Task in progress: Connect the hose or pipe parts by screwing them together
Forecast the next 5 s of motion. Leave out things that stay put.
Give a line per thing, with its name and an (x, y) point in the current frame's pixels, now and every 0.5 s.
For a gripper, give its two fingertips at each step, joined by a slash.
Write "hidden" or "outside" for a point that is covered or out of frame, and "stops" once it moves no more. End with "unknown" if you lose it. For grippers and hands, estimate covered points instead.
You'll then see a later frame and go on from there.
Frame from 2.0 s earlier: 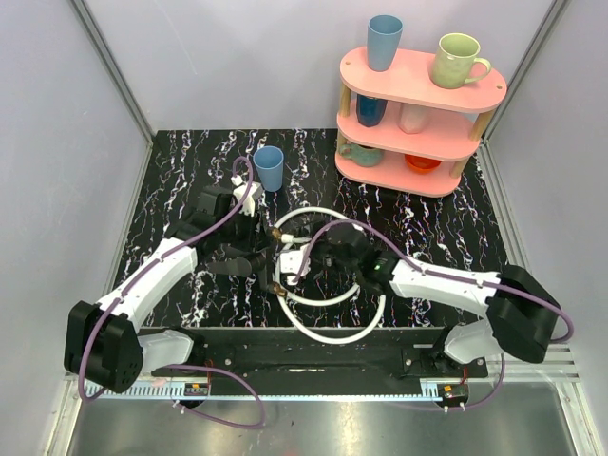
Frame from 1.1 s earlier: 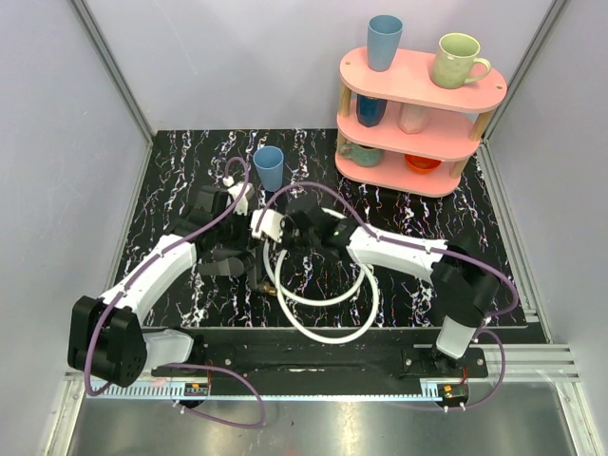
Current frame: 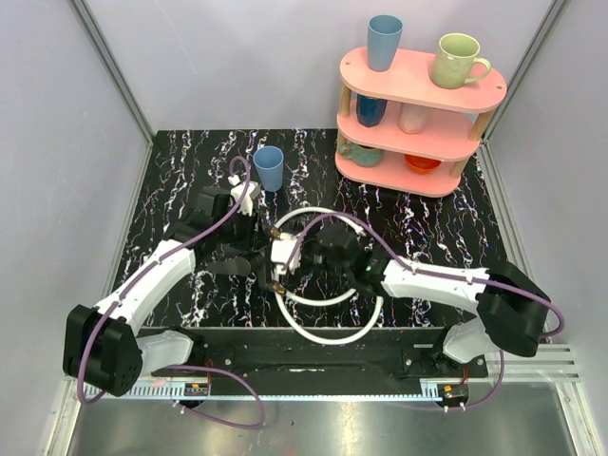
right gripper: (285, 243)/(288, 234) (280, 241)/(285, 237) (276, 239)/(283, 240) (272, 234)/(279, 238) (276, 235)/(281, 235) (287, 240)/(292, 231) (288, 240)/(292, 231) (274, 240)/(280, 234) (269, 236)/(277, 238) (274, 230)/(284, 236) (281, 242)/(284, 233)

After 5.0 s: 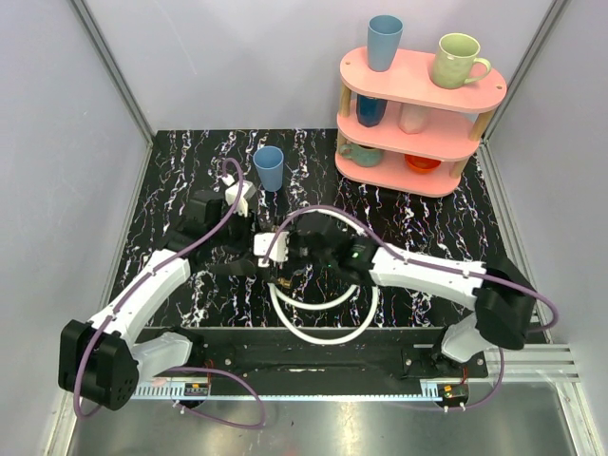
white coiled hose: (323, 273) (321, 273) (317, 276) (311, 262) (306, 250) (304, 250) (302, 248) stops
dark faucet with brass fittings: (255, 262) (251, 263) (248, 260) (231, 249) (213, 244) (206, 245) (197, 242) stops
left gripper: (260, 244)/(247, 250) (257, 244)/(243, 249) (256, 240)/(242, 246) (240, 229)/(226, 233) (221, 225)/(207, 228) (218, 227)/(204, 229) (206, 216)/(194, 222) (190, 151)/(195, 183) (235, 218)/(218, 252) (249, 250)/(227, 286) (245, 248)/(224, 284)
right gripper: (281, 242)/(284, 233) (275, 246)/(278, 237) (273, 238)/(281, 240) (285, 218)/(297, 230) (312, 210)/(321, 234) (331, 218)/(336, 249) (340, 219)/(344, 255) (349, 219)/(351, 255) (369, 236)/(383, 270) (376, 248)/(392, 281) (375, 251)/(393, 283)

